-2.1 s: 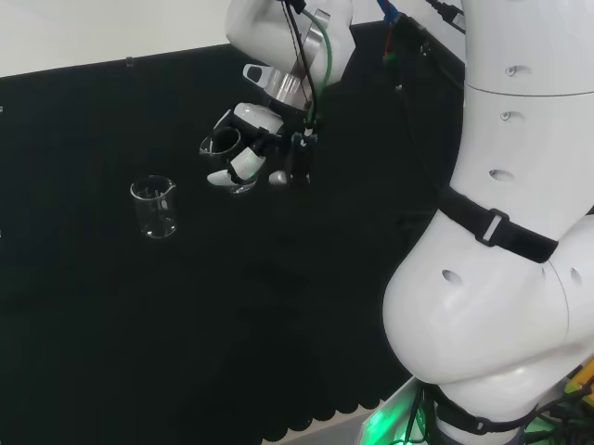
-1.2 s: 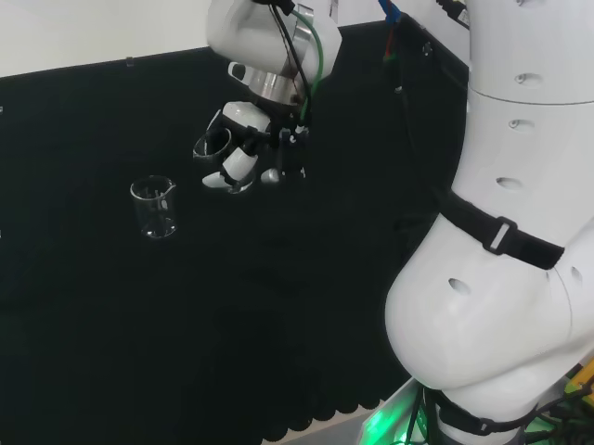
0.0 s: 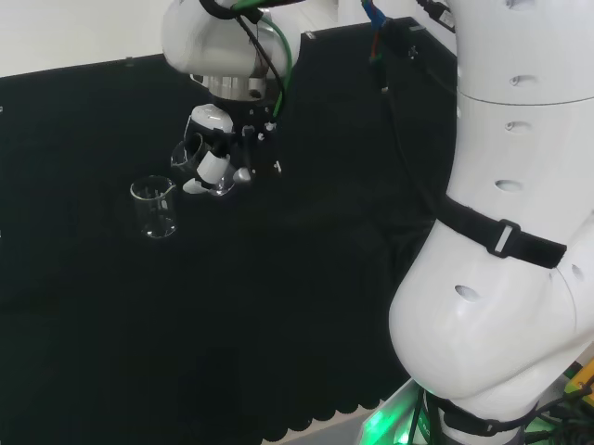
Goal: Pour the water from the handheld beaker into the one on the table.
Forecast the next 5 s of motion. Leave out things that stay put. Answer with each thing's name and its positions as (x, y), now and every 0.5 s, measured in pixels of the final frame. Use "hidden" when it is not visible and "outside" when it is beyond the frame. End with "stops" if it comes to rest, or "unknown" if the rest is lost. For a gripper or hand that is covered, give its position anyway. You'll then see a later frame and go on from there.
clear glass beaker: (203, 166) (200, 166) (196, 167) (194, 167) (192, 165) (190, 164) stops

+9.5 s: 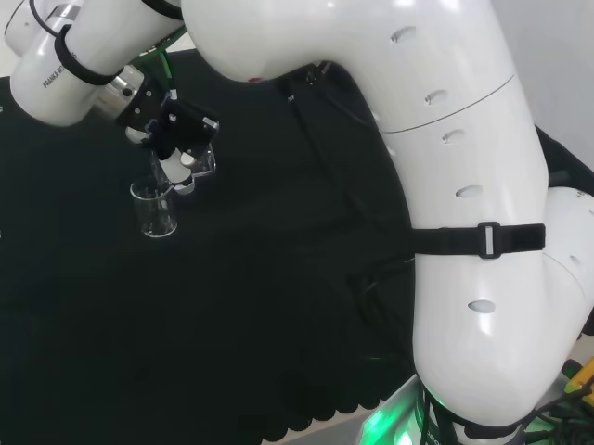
clear glass beaker: (183, 163) (181, 164) (181, 165) (180, 164) (178, 162) (179, 164) (181, 165) (178, 163) (175, 160) (173, 156) (172, 153)
robot's hand: (181, 173) (182, 176) (177, 175) (180, 174) (179, 175) (176, 171) (182, 174) (177, 172) (178, 175) (179, 170) (174, 164)

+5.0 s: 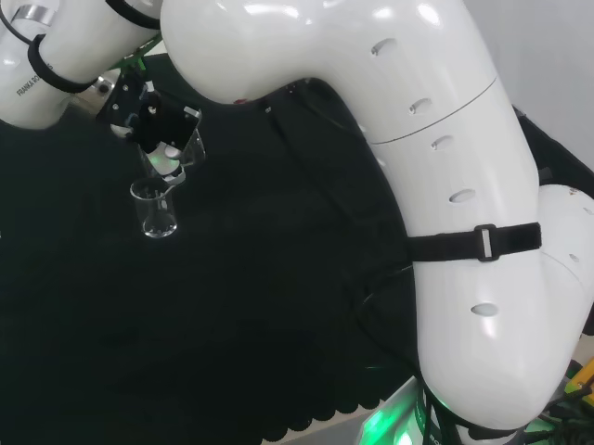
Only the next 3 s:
clear glass beaker: (172, 153) (175, 149) (179, 146) (182, 142) (185, 136) (189, 136) (192, 138)
robot's hand: (174, 164) (180, 168) (180, 160) (177, 152) (178, 144) (180, 144) (185, 148)

